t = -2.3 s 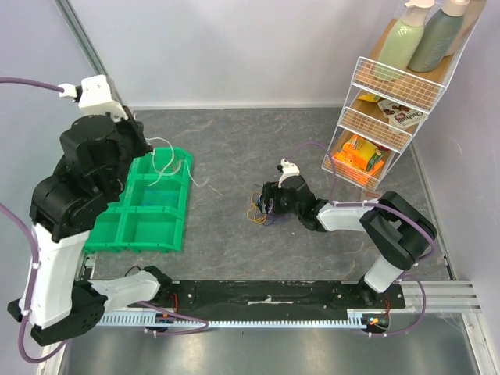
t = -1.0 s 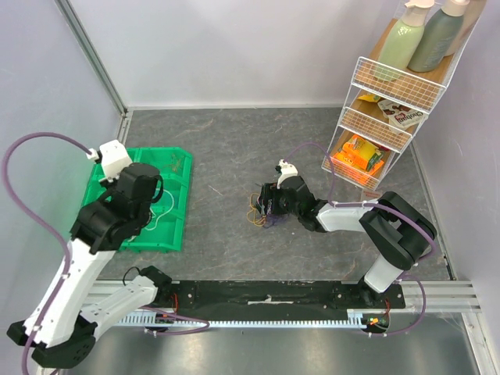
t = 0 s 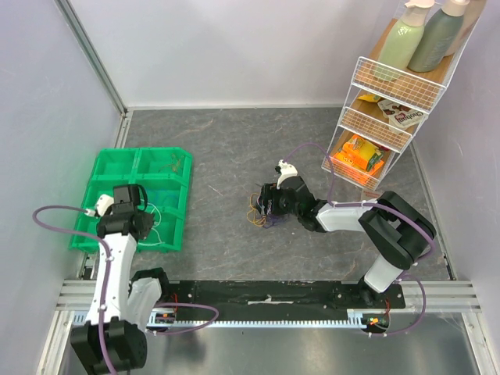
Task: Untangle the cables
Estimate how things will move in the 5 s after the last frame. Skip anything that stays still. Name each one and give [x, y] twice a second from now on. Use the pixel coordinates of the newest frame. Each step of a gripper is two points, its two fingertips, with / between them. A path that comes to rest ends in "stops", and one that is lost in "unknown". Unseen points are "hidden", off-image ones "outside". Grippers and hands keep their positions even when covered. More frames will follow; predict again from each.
white cable: [266, 208] [266, 208] [266, 208] [266, 208] [266, 208] [266, 208] [266, 208] [266, 209] [265, 225] [270, 224] [265, 227]
yellow cable: [256, 213] [256, 213] [256, 214] [256, 214] [256, 214] [256, 215] [255, 216] [255, 217] [255, 233] stops
purple cable: [271, 215] [271, 215] [271, 216] [271, 216] [271, 216] [271, 217] [271, 218] [271, 219] [273, 231] stops
robot's left gripper: [148, 227]/[148, 227] [145, 229]/[155, 210] [144, 218]/[154, 204] [146, 215]/[152, 207] [146, 209]/[146, 209] [159, 219]/[159, 219] [162, 227]/[166, 217] [172, 210]/[180, 199] [241, 223]/[252, 221] [247, 217]/[258, 215] [259, 219]/[267, 219]
robot's right gripper: [256, 205]/[272, 202] [255, 206]/[272, 202] [255, 206]/[271, 203] [255, 206]/[271, 203] [254, 207]/[271, 203] [254, 207]/[270, 204] [254, 208]/[270, 204] [254, 208]/[269, 204] [253, 225]/[267, 217] [275, 221]/[291, 212] [280, 221]/[283, 219]

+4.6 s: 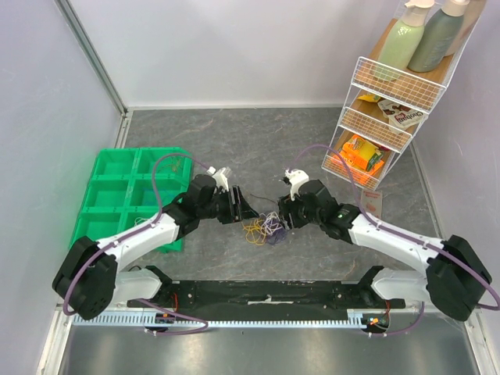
white cable: [270, 224] [264, 227] [262, 227] [261, 222] [257, 207] [240, 190] [231, 185] [232, 180] [237, 168] [228, 177] [206, 183]
yellow cable: [255, 232] [255, 233] [255, 234] [255, 232] [257, 229] [254, 232] [250, 236] [249, 235] [273, 221] [316, 225] [334, 221]
purple cable: [274, 230] [272, 232] [271, 232] [271, 232] [272, 228] [270, 227] [268, 229] [267, 230] [274, 225] [305, 223] [322, 222]
thin black cable: [270, 214] [270, 214] [270, 214] [270, 214] [270, 213] [268, 213] [266, 213] [266, 214] [267, 212] [296, 228] [312, 238]
robot's left gripper: [248, 217]/[258, 215] [259, 218]/[267, 218] [253, 223]/[260, 222] [255, 220]/[255, 220] [248, 188]/[248, 188] [210, 156]/[210, 156] [225, 145]/[225, 145] [217, 146]/[217, 146] [148, 152]/[148, 152] [109, 158]/[109, 158] [48, 177]/[48, 177]
robot's right gripper: [278, 219]/[291, 212] [279, 220]/[283, 218] [268, 228]/[276, 223] [267, 229]/[273, 226] [274, 226]/[276, 225] [278, 223]/[283, 222] [256, 212]/[266, 195] [236, 200]/[236, 200] [298, 182]/[298, 182] [335, 177]/[335, 177] [349, 174]/[349, 174]

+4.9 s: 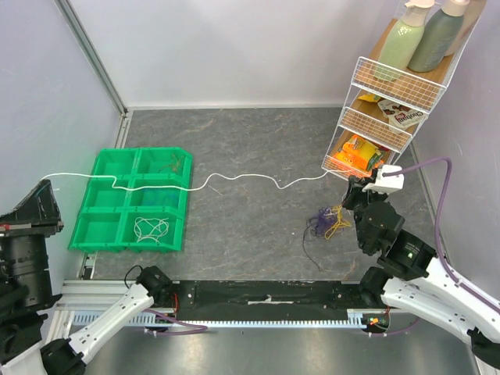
white cable: [202, 182] [248, 188] [261, 204] [249, 218] [241, 229] [243, 236] [244, 244] [245, 245] [245, 245] [241, 240] [233, 233]
yellow cable: [337, 222] [309, 217] [292, 208] [278, 215] [271, 219] [268, 216] [266, 212] [265, 212] [262, 213] [267, 205] [260, 190]
purple cable: [323, 222] [320, 223] [302, 220] [291, 219] [286, 220] [285, 220] [284, 220] [284, 220] [281, 224] [296, 206] [311, 199]
thin black cable: [313, 240] [301, 221] [301, 214] hidden hidden hidden hidden hidden hidden hidden hidden
robot's left gripper: [47, 177]/[47, 177] [173, 163]/[173, 163] [219, 198]/[219, 198] [216, 192]/[216, 192] [219, 212]/[219, 212] [232, 223]/[232, 223] [245, 227]/[252, 226] [253, 229]/[254, 229] [256, 223]/[256, 223] [247, 215]/[247, 215] [227, 209]/[227, 209]
robot's right gripper: [351, 176]/[351, 176] [315, 169]/[315, 169] [300, 168]/[300, 168] [256, 202]/[256, 202] [240, 232]/[241, 232] [257, 238]/[271, 228] [271, 229]/[283, 226] [266, 227]/[274, 225] [259, 226]/[264, 224] [273, 208]/[279, 208] [293, 198]/[301, 198]

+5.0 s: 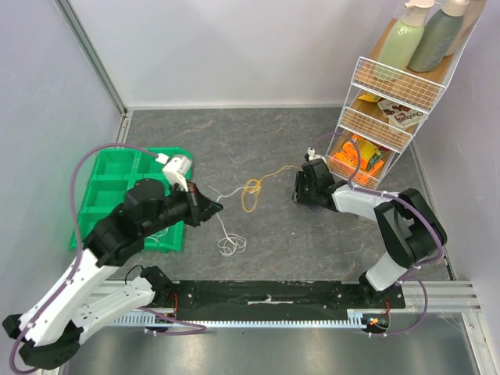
white cable: [232, 233] [217, 236] [230, 240] [230, 240] [232, 240] [229, 235] [222, 227] [227, 243] [231, 258] [232, 264] [235, 264]
yellow cable: [259, 188] [184, 235] [245, 218] [238, 223] [239, 224] [258, 213] [299, 194] [301, 197] [303, 201] stops
purple cable: [312, 198] hidden [245, 208] stops
robot's left gripper: [222, 206]/[222, 206] [209, 195]/[209, 195] [226, 205]/[226, 205] [230, 206]/[230, 206] [231, 207]/[231, 207] [231, 208]/[231, 208] [204, 197]/[204, 197] [219, 227]/[219, 227] [225, 252]/[226, 251] [214, 252]/[236, 246] [221, 256]/[238, 252]
robot's right gripper: [294, 197]/[303, 198] [287, 201]/[300, 199] [257, 202]/[270, 189] [259, 211]/[271, 197] [258, 217]/[267, 204] [254, 223]/[254, 222] [317, 197]/[317, 197] [309, 194]/[309, 194] [300, 198]/[301, 197] [299, 204]/[299, 204] [296, 204]/[296, 204]

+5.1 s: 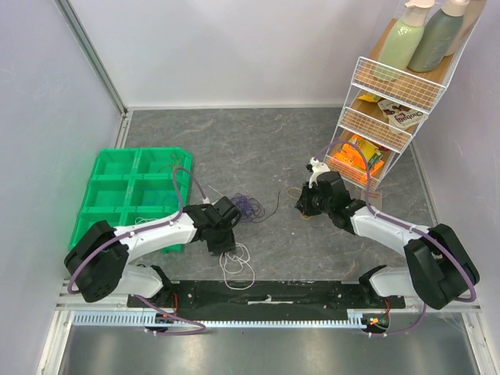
white cable: [236, 264] [224, 215] [169, 196] [155, 223] [154, 229] stops
yellow cable: [304, 202] [300, 202] [300, 202] [300, 202] [300, 202] hidden [305, 201] [305, 201] [294, 201] [277, 200] [270, 203]
robot's left gripper: [226, 254]/[234, 252] [219, 209]/[219, 209] [154, 185]/[154, 185] [137, 220]/[137, 220] [137, 236]/[145, 218] [160, 204]/[172, 185] [214, 207]/[228, 202] [224, 218]/[235, 216] [229, 218]/[239, 218] [245, 217]/[253, 219] [250, 210]/[259, 213]
robot's right gripper: [296, 205]/[296, 205] [286, 212]/[288, 211] [283, 213]/[288, 212] [283, 213]/[288, 212] [283, 215]/[288, 214] [284, 215]/[287, 214] [278, 203]/[292, 200] [317, 201]/[329, 202] [312, 207]/[312, 207] [288, 192]/[288, 192] [283, 195]/[283, 195]

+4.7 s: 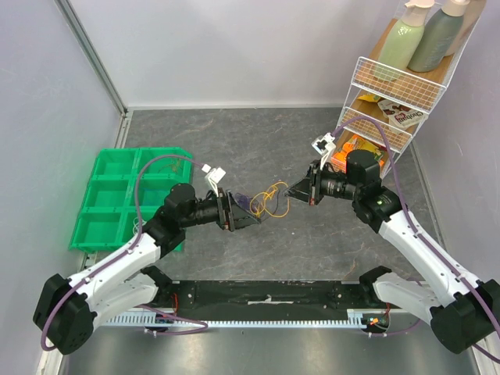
yellow cable: [270, 200] [271, 206] [270, 190] [318, 198] [274, 219] [272, 236] [259, 260] [259, 261] [259, 262] [256, 257] [256, 250]
robot's left gripper: [251, 215]/[260, 219] [255, 208]/[260, 209] [222, 193]/[222, 193] [216, 194]/[216, 194] [240, 200]/[255, 208] [243, 216]/[257, 221] [242, 236]/[258, 234] [252, 251]/[272, 258] [253, 251]/[270, 271] [259, 257]/[262, 260] [256, 247]/[256, 247]
robot's right gripper: [284, 192]/[284, 192] [284, 197]/[284, 197] [315, 181]/[315, 181] [316, 190]/[316, 190] [292, 198]/[292, 198] [275, 227]/[275, 227] [274, 239]/[274, 239] [273, 238]/[273, 238] [274, 237]/[274, 237] [274, 238]/[280, 237] [288, 208]/[304, 209]

